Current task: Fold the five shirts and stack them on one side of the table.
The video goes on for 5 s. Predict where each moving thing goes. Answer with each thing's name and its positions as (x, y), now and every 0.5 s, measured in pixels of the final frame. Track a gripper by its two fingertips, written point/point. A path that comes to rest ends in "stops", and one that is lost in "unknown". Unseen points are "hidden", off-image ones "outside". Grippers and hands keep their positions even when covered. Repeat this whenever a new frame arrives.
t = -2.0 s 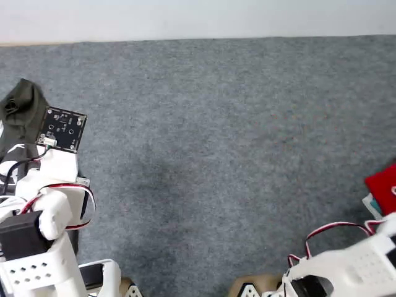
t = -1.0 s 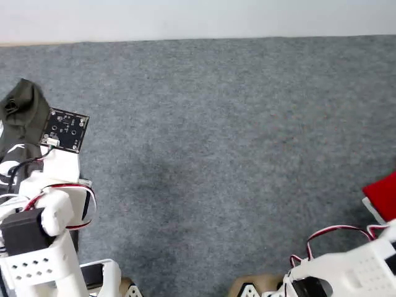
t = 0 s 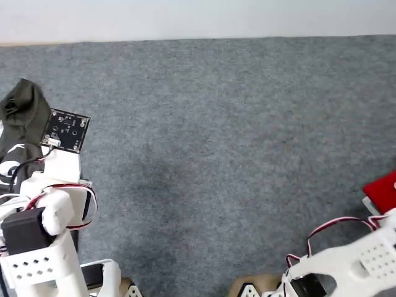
dark olive printed T-shirt: (34, 170) (34, 170) (34, 170) (34, 170) (34, 170) (34, 170) (34, 170) (34, 170) (42, 164) (88, 159) (150, 167)
left gripper: (79, 207)/(72, 205) (79, 206)/(71, 205) (54, 213)/(42, 212) (42, 224)/(22, 222) (36, 215)/(6, 214) (29, 210)/(3, 208) (30, 208)/(12, 206) (29, 198)/(23, 198) (44, 170)/(38, 169) (109, 148)/(104, 146) (179, 163)/(171, 157)
right gripper: outside outside outside (376, 178)/(386, 182) (365, 172)/(374, 175) (365, 172)/(374, 175) (365, 172)/(374, 175) (365, 172)/(374, 175) (365, 172)/(374, 175) (362, 174)/(370, 177) (355, 179)/(364, 182)

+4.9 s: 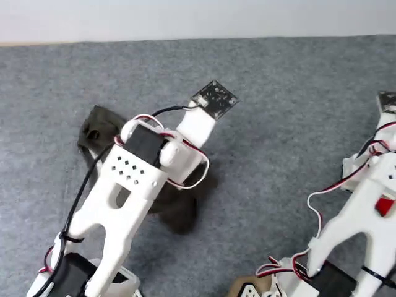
dark olive printed T-shirt: (147, 167) (162, 168) (162, 168) (162, 168) (162, 168) (162, 168) (162, 168) (164, 169) (167, 169) stops
left gripper: (177, 162)/(172, 158) (188, 166)/(168, 152) (139, 133)/(119, 127) (78, 134)/(57, 136) (69, 150)/(46, 153) (70, 152)/(46, 155) (72, 152)/(48, 154) (81, 145)/(58, 145) (92, 137)/(69, 135) (102, 134)/(82, 131) (110, 132)/(90, 127)
right gripper: (355, 179)/(364, 182) (355, 179)/(364, 182) (299, 167)/(309, 166) (230, 164)/(246, 158) (204, 172)/(225, 163) (207, 171)/(227, 164) (213, 170)/(222, 166) (226, 165)/(232, 162) (241, 158)/(246, 156) (243, 165)/(248, 162) (243, 166)/(248, 164)

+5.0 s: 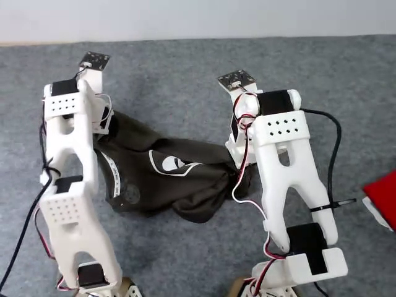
left gripper: (110, 132)/(90, 127) (114, 135)/(95, 131) (111, 119)/(92, 115) (115, 122)/(96, 115) (110, 132)/(93, 126) (108, 128)/(100, 125) (108, 117)/(103, 115) (89, 119)/(84, 118) (77, 133)/(69, 133) (77, 146)/(65, 146) (77, 153)/(62, 153)
right gripper: (243, 166)/(248, 164) (243, 166)/(248, 164) (243, 166)/(248, 164) (242, 167)/(248, 164) (241, 168)/(247, 165) (241, 168)/(247, 165) (241, 168)/(247, 165) (241, 168)/(247, 165) (239, 168)/(245, 166) (236, 169)/(241, 167) (234, 170)/(239, 168)

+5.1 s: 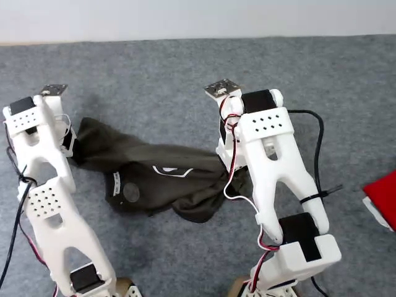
dark olive printed T-shirt: (161, 173) (161, 172) (163, 170) (164, 165) (166, 158) (167, 137) (172, 148) (189, 176) (189, 198) (183, 186) (185, 174)
left gripper: (77, 152)/(62, 152) (77, 146)/(68, 146) (77, 137)/(71, 136) (78, 122)/(73, 121) (72, 102)/(66, 100) (33, 59)/(26, 58) (5, 54)/(0, 56) outside outside outside outside
right gripper: (234, 170)/(239, 168) (234, 170)/(239, 168) (238, 161)/(243, 159) (244, 147)/(249, 144) (257, 131)/(263, 129) (297, 113)/(304, 110) (337, 99)/(346, 96) (384, 111)/(394, 110) (381, 137)/(392, 137) (366, 131)/(379, 129) (334, 116)/(344, 114)

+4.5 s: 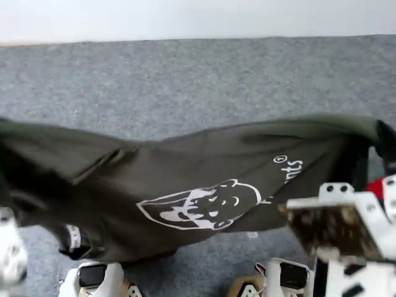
dark olive printed T-shirt: (183, 186) (185, 174) (188, 162) (189, 150) (189, 144) (186, 144) (186, 161) (185, 173) (184, 179) (184, 183) (185, 185)
left gripper: outside outside (100, 84)/(95, 81) (106, 67)/(101, 64) (111, 59)/(106, 56) (103, 59)/(98, 57) (110, 96)/(105, 92) (117, 143)/(113, 139) (117, 184)/(113, 180) (115, 211)/(110, 207) (123, 221)/(118, 217)
right gripper: (366, 131)/(379, 129) (334, 116)/(344, 114) (302, 102)/(309, 98) (283, 79)/(288, 75) (269, 64)/(273, 61) (265, 67)/(270, 63) (264, 100)/(269, 96) (263, 124)/(268, 121) (267, 146)/(272, 142) (272, 169)/(277, 166) (274, 192)/(279, 188)

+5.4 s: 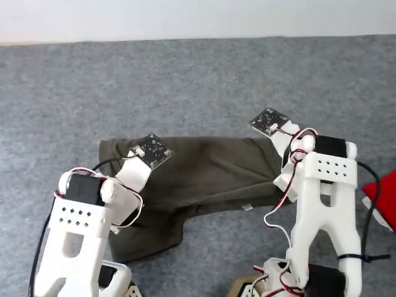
dark olive printed T-shirt: (186, 186) (186, 186) (187, 187) (187, 187) (187, 187) (187, 187) (187, 187) (188, 178) stops
left gripper: (125, 222)/(120, 218) (130, 224)/(121, 217) (135, 222)/(112, 208) (129, 192)/(105, 183) (122, 189)/(99, 183) (120, 188)/(97, 184) (118, 187)/(95, 184) (118, 187)/(95, 184) (118, 187)/(95, 184) (118, 187)/(96, 185) (122, 192)/(100, 188)
right gripper: (283, 194)/(288, 190) (283, 195)/(291, 189) (282, 194)/(299, 182) (285, 179)/(303, 168) (276, 168)/(294, 158) (266, 158)/(283, 149) (255, 147)/(272, 140) (252, 130)/(269, 123) (258, 125)/(274, 119) (259, 130)/(275, 124) (262, 132)/(277, 126)

